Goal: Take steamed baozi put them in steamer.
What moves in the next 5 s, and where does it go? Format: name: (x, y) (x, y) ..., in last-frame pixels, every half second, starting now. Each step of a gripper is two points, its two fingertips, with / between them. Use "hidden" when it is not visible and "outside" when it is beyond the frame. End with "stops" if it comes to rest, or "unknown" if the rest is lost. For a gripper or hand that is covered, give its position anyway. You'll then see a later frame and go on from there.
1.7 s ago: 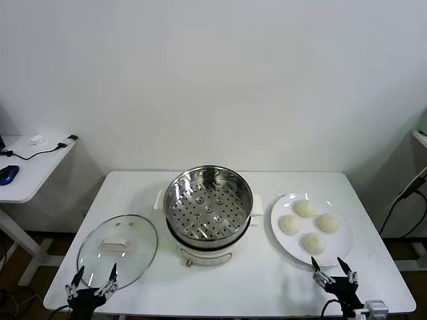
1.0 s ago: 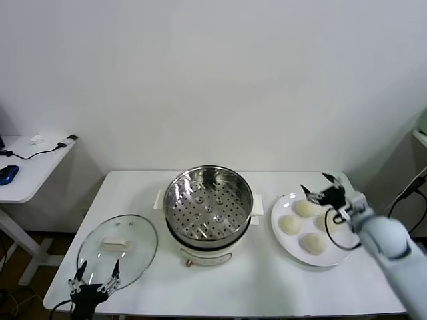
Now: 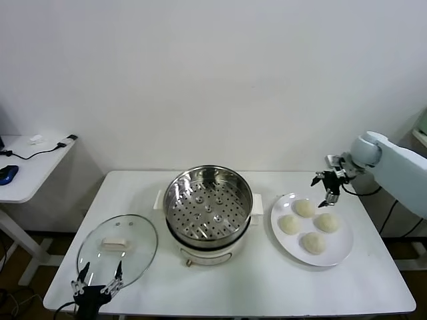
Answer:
white baozi: (305, 208) (303, 208) (302, 207) (300, 197) (265, 161) (218, 171) (210, 184) (211, 190) stops
robot's right gripper: (314, 187)/(320, 208) (309, 194)/(314, 214) (307, 197)/(310, 216) (305, 193)/(308, 208) (256, 143)/(265, 159) (202, 167)/(222, 176) (206, 182)/(224, 187) (200, 183)/(222, 189) (207, 169)/(230, 179) (272, 158)/(287, 180) (302, 198)/(310, 221)

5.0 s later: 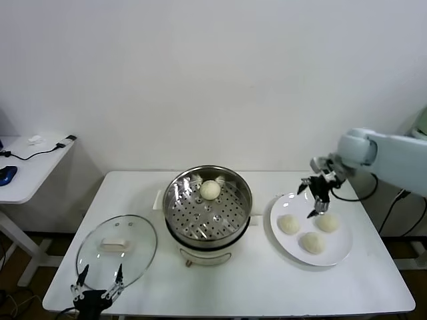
white baozi: (290, 225) (290, 225) (289, 224) (288, 218) (268, 180) (219, 165) (190, 184) (186, 199) (185, 207) stops
robot's right gripper: (302, 198)/(310, 221) (299, 212)/(302, 234) (293, 213)/(294, 234) (292, 215)/(293, 229) (273, 162)/(274, 177) (212, 156)/(211, 172) (195, 179)/(194, 196) (192, 196)/(191, 212) (190, 190)/(190, 214) (231, 158)/(235, 182) (303, 188)/(309, 213)

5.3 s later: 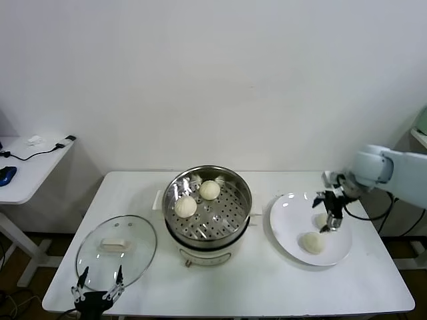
white baozi: (314, 243) (314, 243) (314, 243) (312, 242) (297, 196) (247, 179) (215, 207) (208, 226) (205, 227) stops
robot's right gripper: (318, 211)/(323, 236) (318, 227)/(322, 251) (317, 231)/(320, 255) (316, 232)/(318, 252) (297, 184)/(304, 204) (232, 170)/(250, 186) (203, 206)/(226, 214) (197, 223)/(220, 228) (190, 222)/(217, 229) (208, 192)/(234, 205) (287, 165)/(303, 187)

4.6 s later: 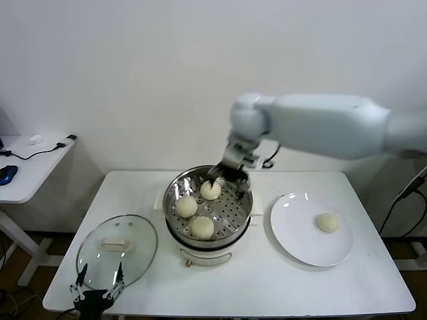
white baozi: (327, 223) (327, 223) (327, 223) (327, 223) (327, 221) (315, 203) (285, 183) (256, 193) (228, 204) (228, 206) (228, 208)
robot's right gripper: (219, 180)/(244, 195) (301, 170)/(315, 192) (332, 197)/(340, 219) (333, 209)/(339, 231) (330, 214)/(335, 233) (323, 193)/(328, 212) (265, 163)/(268, 184) (235, 182)/(237, 203) (233, 195)/(235, 215) (232, 196)/(235, 220) (225, 179)/(226, 204)

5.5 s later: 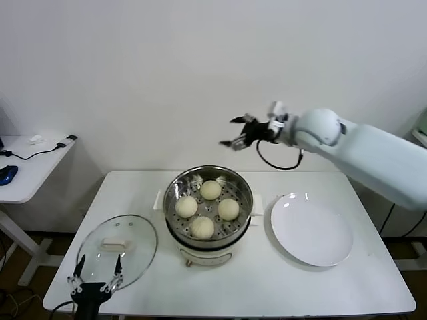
glass lid with white handle: (117, 253) (117, 253) (117, 253) (117, 253) (117, 253) (117, 253) (117, 253) (114, 252) (100, 235) (94, 215) (127, 196)
robot's left gripper: (84, 256)/(118, 255) (85, 248)/(119, 249) (72, 245)/(106, 247) (74, 249)/(101, 258) (94, 243)/(109, 254) (103, 235)/(113, 247) (103, 230)/(111, 240) (106, 234)/(108, 237) (96, 228)/(97, 229) (69, 191)/(71, 193) (107, 172)/(109, 173)
robot's right gripper: (240, 119)/(226, 139) (312, 127)/(290, 138) (350, 189)/(325, 192) (346, 233)/(320, 234) (343, 246)/(316, 246) (346, 250)/(319, 250) (345, 251)/(318, 251) (343, 250)/(316, 250) (344, 248)/(316, 249) (339, 245)/(312, 247) (331, 241)/(304, 243)

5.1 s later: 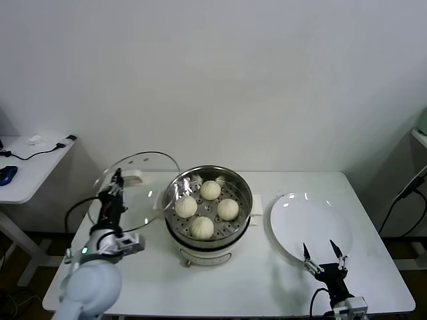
glass lid with white handle: (134, 192) (172, 194) (199, 197) (210, 200) (209, 203) stops
robot's left gripper: (117, 171)/(119, 172) (161, 173)/(162, 175) (185, 172)/(186, 174) (197, 175)/(198, 177) (198, 180)/(199, 182) (195, 180)/(196, 182) (196, 180)/(196, 186) (195, 175)/(200, 193) (174, 178)/(197, 194) (102, 207)/(134, 210) (92, 239)/(122, 238)
robot's right gripper: (331, 241)/(304, 243) (336, 243)/(309, 246) (340, 247)/(312, 249) (340, 249)/(312, 251) (341, 248)/(313, 251) (337, 248)/(310, 251) (335, 247)/(309, 251) (334, 248)/(307, 252) (334, 242)/(307, 244) (334, 238)/(306, 239) (331, 240)/(303, 241)

